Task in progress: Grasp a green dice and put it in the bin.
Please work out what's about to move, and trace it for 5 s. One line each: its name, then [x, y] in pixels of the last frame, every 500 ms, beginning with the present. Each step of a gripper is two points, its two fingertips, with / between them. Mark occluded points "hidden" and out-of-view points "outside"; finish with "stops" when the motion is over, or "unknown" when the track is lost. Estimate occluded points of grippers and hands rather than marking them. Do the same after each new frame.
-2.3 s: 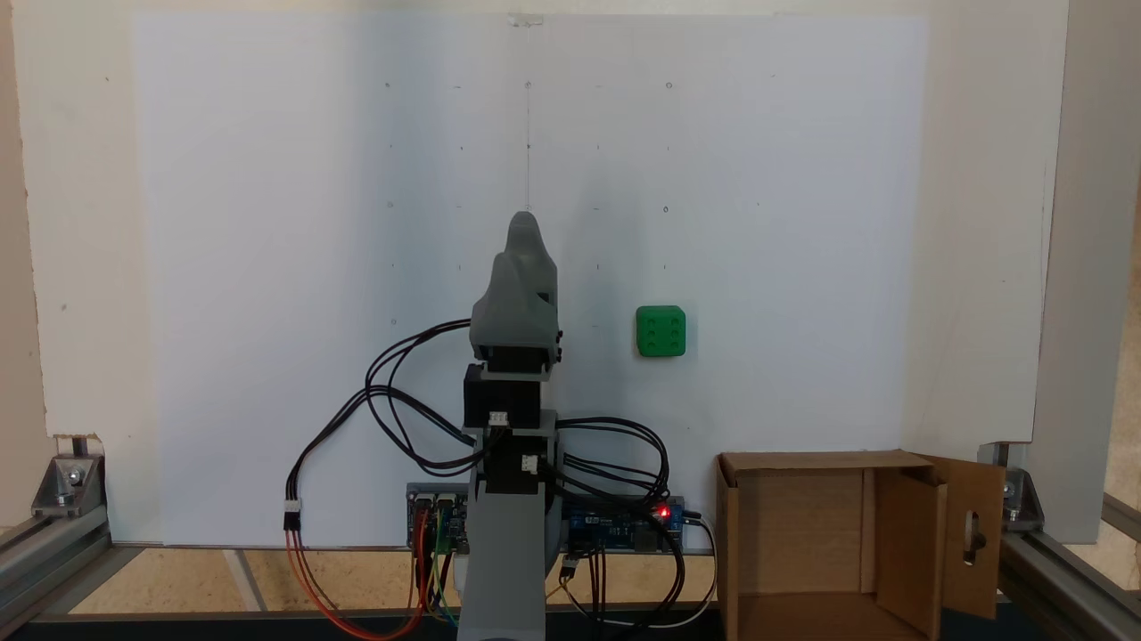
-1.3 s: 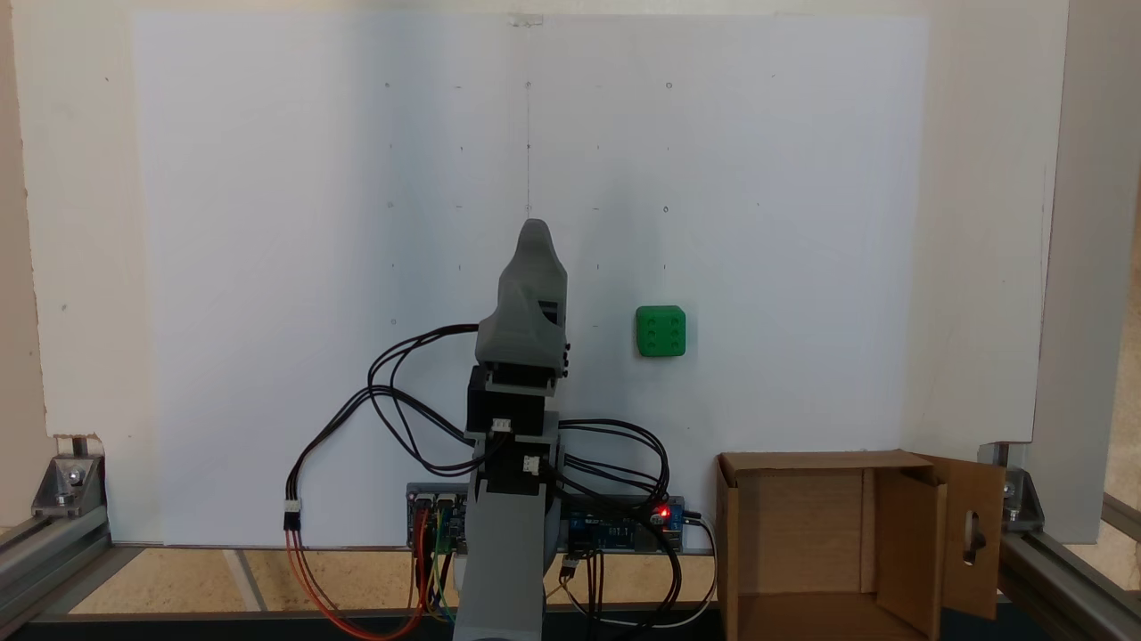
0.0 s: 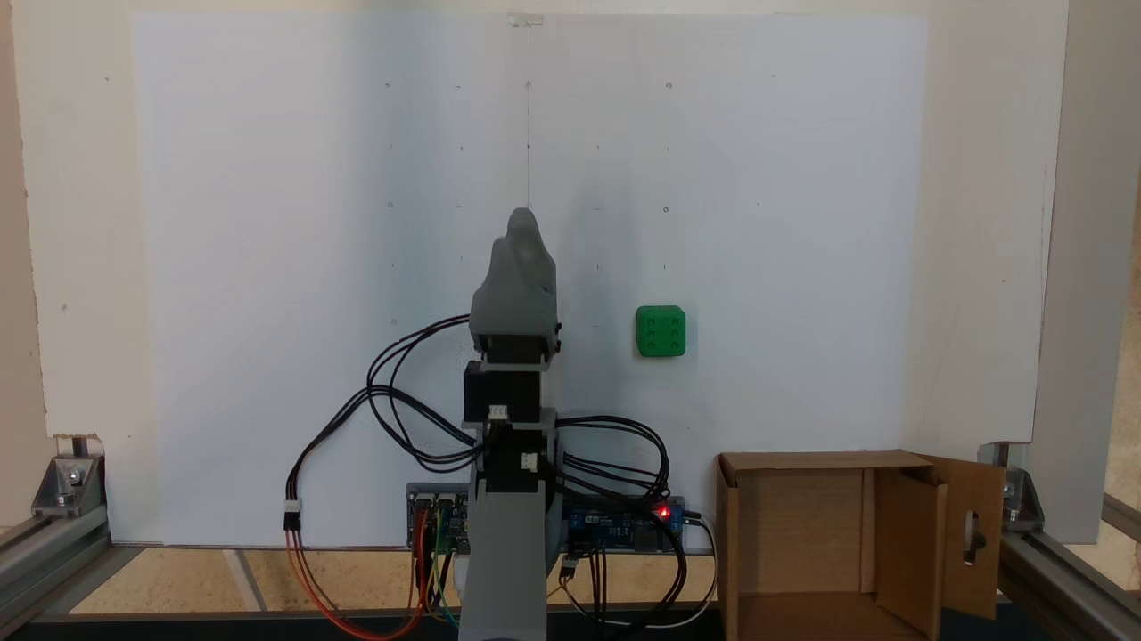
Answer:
gripper: [497, 244]/[510, 222] [581, 156]/[578, 186] [649, 225]/[614, 282] [647, 342]/[602, 409] [655, 303]/[632, 381] [667, 288]/[662, 370] [662, 298]/[657, 376] [653, 296]/[649, 371] [661, 284]/[658, 358] [663, 276]/[661, 348] [646, 274]/[647, 345]

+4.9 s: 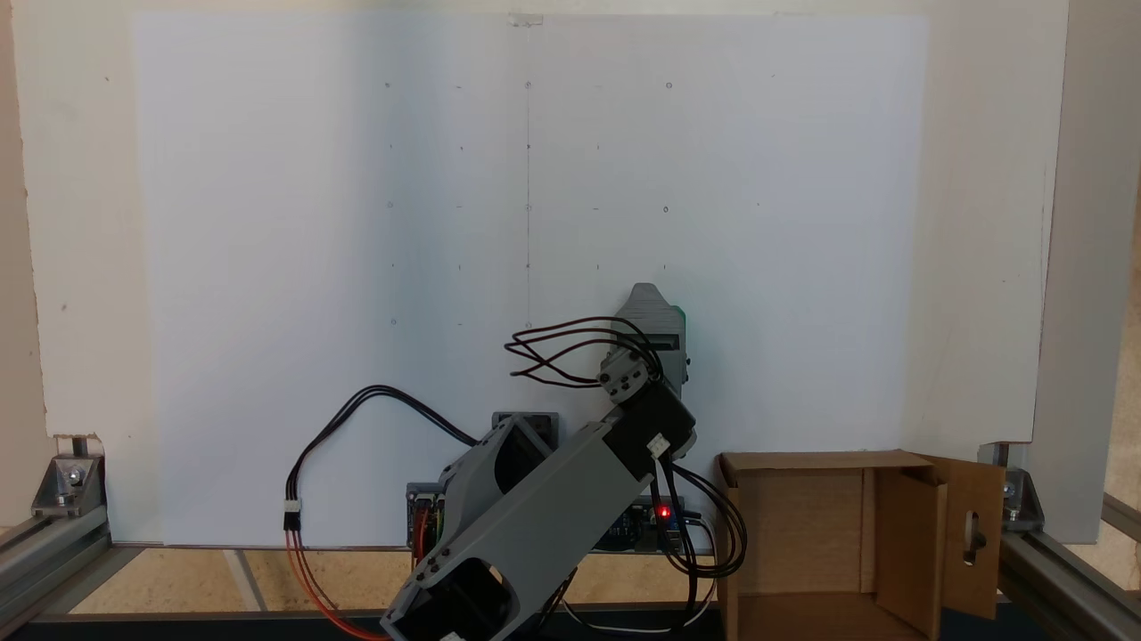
gripper: [646, 275]/[647, 346] [655, 265]/[655, 335] [657, 266]/[656, 334] [661, 263]/[661, 330] [666, 260]/[665, 325] [664, 262]/[664, 326] [670, 261]/[669, 324] [671, 270]/[670, 321] [674, 287]/[674, 318] [672, 272]/[668, 305] [718, 239]/[701, 271]

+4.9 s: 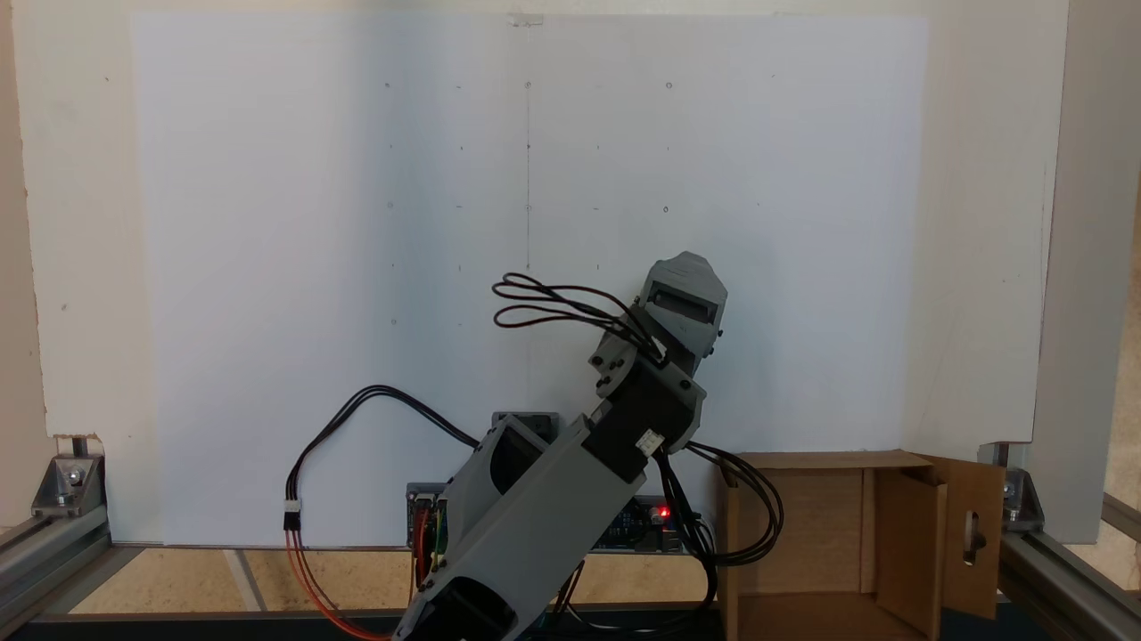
green dice: hidden [786, 353] [808, 408] [836, 477] [833, 544] [784, 568] stops
gripper: [700, 244]/[687, 276] [834, 297]/[800, 320] [948, 495]/[897, 492] [908, 545]/[865, 537] [943, 561]/[856, 546] [989, 322]/[887, 343] [601, 139]/[584, 199] [515, 148]/[519, 187] [519, 175]/[523, 187] [514, 249]/[520, 219] [513, 299]/[518, 254]

